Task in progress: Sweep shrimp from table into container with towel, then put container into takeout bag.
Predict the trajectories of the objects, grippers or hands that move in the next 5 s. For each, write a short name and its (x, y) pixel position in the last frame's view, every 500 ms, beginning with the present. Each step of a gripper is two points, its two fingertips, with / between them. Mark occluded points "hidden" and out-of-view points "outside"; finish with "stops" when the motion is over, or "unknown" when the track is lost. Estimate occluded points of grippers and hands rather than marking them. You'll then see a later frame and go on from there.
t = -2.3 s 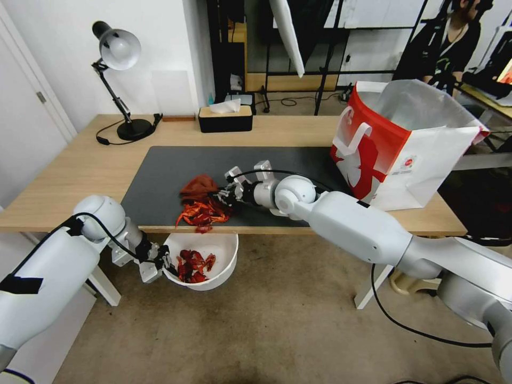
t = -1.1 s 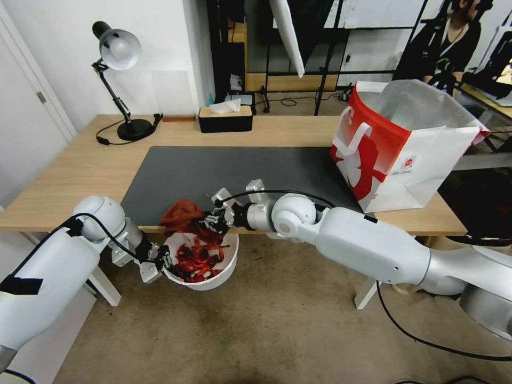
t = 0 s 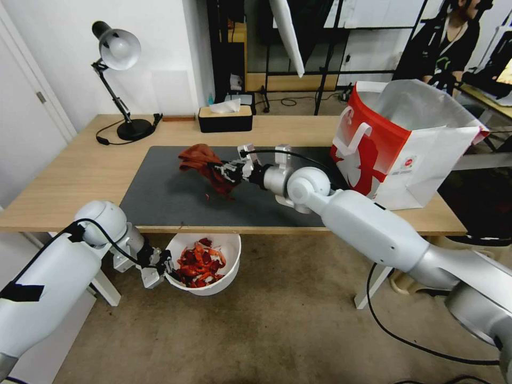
rust-red towel: (208, 169) (206, 174) (209, 185) (201, 196) (188, 213) (175, 231) (210, 196) (264, 168) (308, 176) (318, 189) (316, 192)
white plastic container: (203, 261) (194, 260) (190, 259) (190, 258) (191, 259) (192, 260) (196, 264) (202, 267) (207, 269) (209, 271) (210, 276)
pile of red shrimp: (200, 263) (191, 262) (188, 262) (188, 262) (189, 263) (189, 264) (193, 269) (199, 273) (205, 274) (206, 277) (207, 282)
robot's left gripper: (178, 279)/(178, 280) (169, 280)/(169, 280) (166, 281)/(166, 281) (166, 280)/(166, 280) (167, 278)/(167, 278) (168, 281)/(168, 281) (172, 285)/(172, 285) (177, 291)/(177, 291) (183, 291)/(183, 291) (184, 294)/(184, 294) (184, 302)/(184, 302)
robot's right gripper: (213, 163)/(211, 164) (212, 169)/(209, 170) (215, 179)/(213, 180) (206, 194)/(203, 195) (185, 223)/(182, 225) (178, 228)/(176, 230) (206, 179)/(203, 180) (282, 159)/(279, 159) (320, 173)/(317, 173) (324, 187)/(321, 187) (325, 188)/(313, 187)

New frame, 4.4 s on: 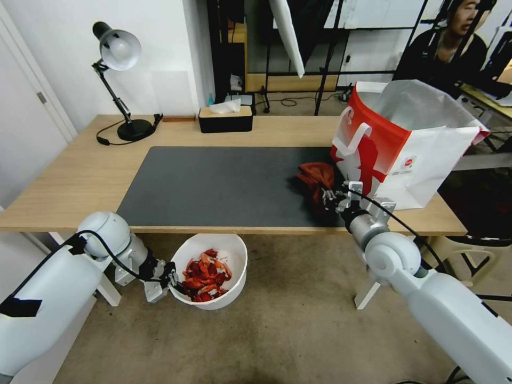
white plastic container: (209, 270) (210, 275) (211, 279) (213, 284) (214, 290) (220, 298) (212, 273) (221, 225) (230, 178) (253, 158) (274, 137)
pile of red shrimp: (206, 276) (207, 281) (208, 287) (210, 292) (211, 298) (217, 306) (209, 282) (218, 237) (226, 191) (249, 171) (269, 152)
robot's left gripper: (183, 293)/(183, 293) (184, 300)/(184, 301) (184, 303)/(184, 303) (185, 307)/(185, 307) (188, 317)/(188, 317) (190, 321)/(189, 321) (179, 297)/(179, 297) (182, 246)/(182, 246) (195, 217)/(195, 217) (216, 205)/(216, 205) (227, 190)/(227, 190)
robot's right gripper: (325, 184)/(322, 184) (323, 188)/(314, 188) (334, 182)/(309, 180) (356, 186)/(321, 189) (361, 221)/(324, 227) (355, 238)/(320, 245) (350, 243)/(314, 250) (345, 245)/(309, 254) (343, 247)/(307, 255) (344, 251)/(308, 259) (343, 253)/(307, 261)

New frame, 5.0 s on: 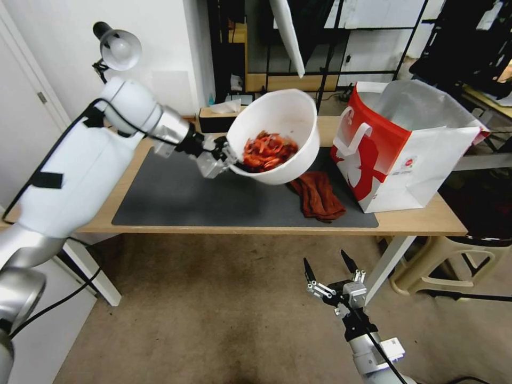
white plastic container: (274, 137) (304, 114) (335, 90) (373, 73) (412, 65) (418, 65) (411, 57) (406, 53) (407, 64) (405, 78) (396, 104)
pile of red shrimp: (269, 152) (298, 131) (326, 109) (361, 95) (395, 88) (400, 87) (394, 79) (391, 76) (392, 86) (394, 94) hidden
robot's left gripper: (227, 190)/(227, 190) (258, 167)/(258, 167) (297, 140)/(296, 140) (335, 120)/(335, 120) (375, 113)/(375, 113) (372, 114)/(372, 114) (361, 101)/(361, 101) (368, 101)/(368, 101) (372, 108)/(372, 108) (370, 120)/(370, 120) (379, 109)/(371, 119)
robot's right gripper: (343, 253)/(307, 261) (342, 251)/(306, 259) (341, 248)/(305, 256) (340, 248)/(305, 256) (339, 251)/(304, 259) (335, 254)/(300, 262) (336, 255)/(300, 264) (335, 255)/(299, 264) stops

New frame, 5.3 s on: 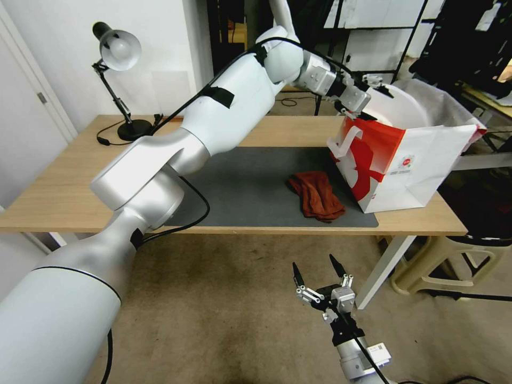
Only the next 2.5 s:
robot's left gripper: (390, 96)/(375, 118) (442, 34)/(440, 88) (307, 40)/(348, 49) (185, 119)/(219, 125) (163, 191)/(197, 196) (154, 208)/(190, 214)
robot's right gripper: (330, 256)/(295, 264) (331, 254)/(296, 261) (335, 252)/(298, 259) (339, 245)/(302, 250) (345, 237)/(305, 240) (346, 231)/(306, 233)

